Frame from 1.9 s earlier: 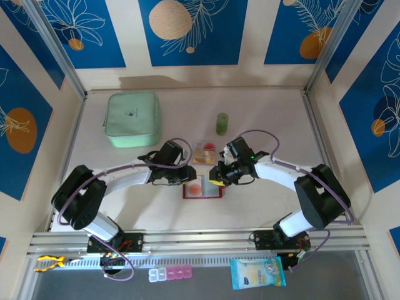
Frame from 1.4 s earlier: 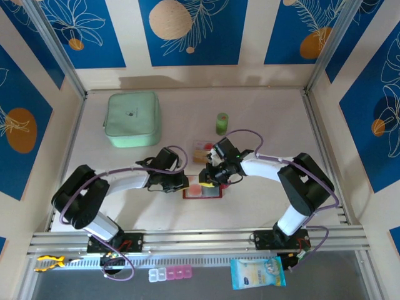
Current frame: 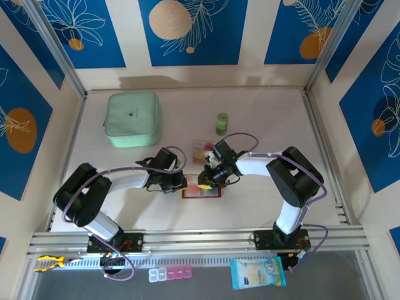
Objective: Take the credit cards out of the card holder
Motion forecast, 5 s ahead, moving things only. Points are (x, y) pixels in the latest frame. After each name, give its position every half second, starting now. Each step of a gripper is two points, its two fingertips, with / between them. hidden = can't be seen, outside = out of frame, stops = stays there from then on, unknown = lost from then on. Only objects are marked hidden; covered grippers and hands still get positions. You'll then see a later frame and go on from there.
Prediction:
robot's left gripper: (185, 187)/(186, 187) (185, 187)/(186, 186) (185, 188)/(185, 187) (185, 188)/(185, 187) (185, 188)/(185, 187) (184, 188)/(185, 188) (184, 188)/(185, 188) (193, 183)/(194, 183) (191, 186)/(191, 186) stops

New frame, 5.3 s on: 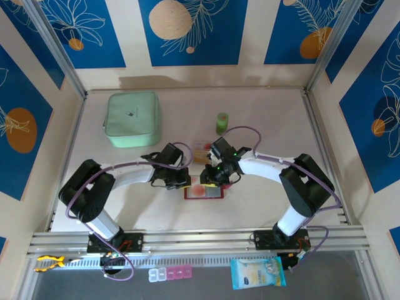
red and white credit card: (198, 186) (198, 186) (198, 186) (198, 186) (198, 186) (204, 186) (210, 182) (213, 173) (217, 159) (212, 150) (206, 141)
robot's left gripper: (189, 185)/(190, 185) (191, 187)/(191, 187) (191, 188)/(191, 188) (191, 188)/(191, 188) (191, 188)/(191, 188) (191, 188)/(191, 188) (191, 188)/(191, 188) (191, 188)/(191, 188) (188, 186)/(189, 186) (182, 189)/(183, 189) (178, 187)/(180, 186)
robot's right gripper: (203, 183)/(208, 184) (203, 183)/(208, 185) (203, 186)/(207, 187) (202, 186)/(205, 187) (203, 186)/(205, 186) (209, 185)/(211, 185) (214, 181)/(215, 181) (218, 172)/(218, 172) (222, 158)/(222, 158) (215, 143)/(215, 143) (212, 138)/(212, 137)

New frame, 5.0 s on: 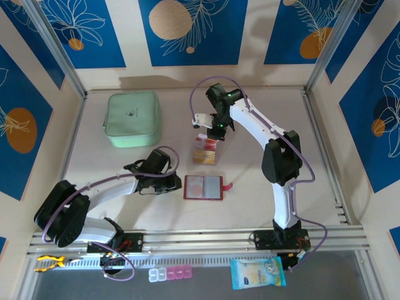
robot's left gripper: (178, 187)/(180, 186) (177, 187)/(179, 187) (178, 189)/(179, 189) (184, 188)/(184, 188) (185, 189)/(185, 189) (184, 189)/(184, 189) (183, 189)/(183, 189) (183, 189)/(183, 189) (184, 183)/(187, 182) (191, 186)/(197, 184) (195, 187)/(198, 185)
robot's right gripper: (212, 138)/(212, 137) (212, 141)/(212, 139) (212, 140)/(212, 139) (206, 155)/(206, 155) (199, 179)/(201, 179) (193, 188)/(197, 188) (195, 188)/(199, 188) (200, 188)/(204, 189) stops

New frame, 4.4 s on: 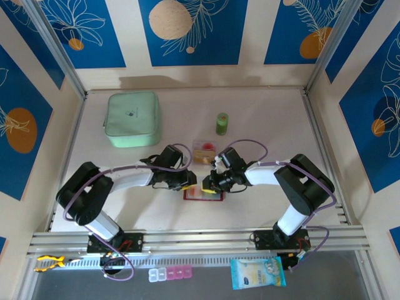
robot's left gripper: (191, 186)/(196, 184) (194, 186)/(198, 185) (197, 185)/(200, 183) (205, 181)/(209, 179) (212, 185)/(220, 183) (207, 182)/(215, 180) (191, 183)/(194, 182) (189, 186)/(189, 185) stops
robot's right gripper: (203, 188)/(205, 189) (203, 188)/(205, 189) (203, 185)/(206, 187) (216, 175)/(220, 177) (223, 175)/(228, 177) (221, 177)/(225, 179) (209, 181)/(212, 182) (202, 185)/(205, 186) (199, 186)/(202, 187) stops

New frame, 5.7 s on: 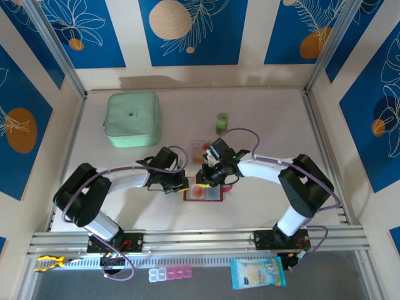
red and white credit card: (198, 188) (198, 188) (198, 188) (198, 188) (198, 188) (202, 188) (207, 184) (211, 175) (214, 162) (209, 143) (208, 144)
robot's left gripper: (187, 187)/(188, 187) (191, 187)/(191, 187) (191, 188)/(191, 188) (191, 188)/(191, 188) (191, 188)/(191, 188) (190, 188)/(190, 188) (189, 189)/(189, 189) (188, 187)/(190, 186) (180, 183)/(181, 183) (171, 184)/(173, 183) (168, 184)/(170, 183)
robot's right gripper: (197, 183)/(201, 184) (200, 184)/(204, 185) (202, 187)/(206, 188) (202, 188)/(205, 189) (203, 188)/(204, 189) (208, 188)/(209, 188) (212, 185)/(212, 185) (214, 171)/(214, 171) (220, 162)/(220, 162) (215, 141)/(215, 141) (213, 139)/(213, 138)

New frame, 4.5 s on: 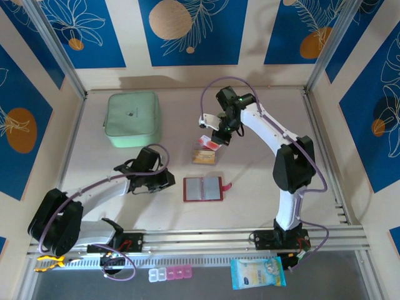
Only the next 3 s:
robot's left gripper: (172, 184)/(174, 183) (168, 184)/(170, 183) (161, 183)/(166, 180) (137, 168)/(158, 163) (113, 156)/(136, 155) (111, 147)/(133, 145) (117, 146)/(138, 146)
robot's right gripper: (215, 142)/(215, 141) (213, 139)/(213, 138) (213, 140)/(214, 136) (224, 145)/(237, 131) (248, 150)/(267, 147) (251, 138)/(271, 137) (252, 140)/(272, 139)

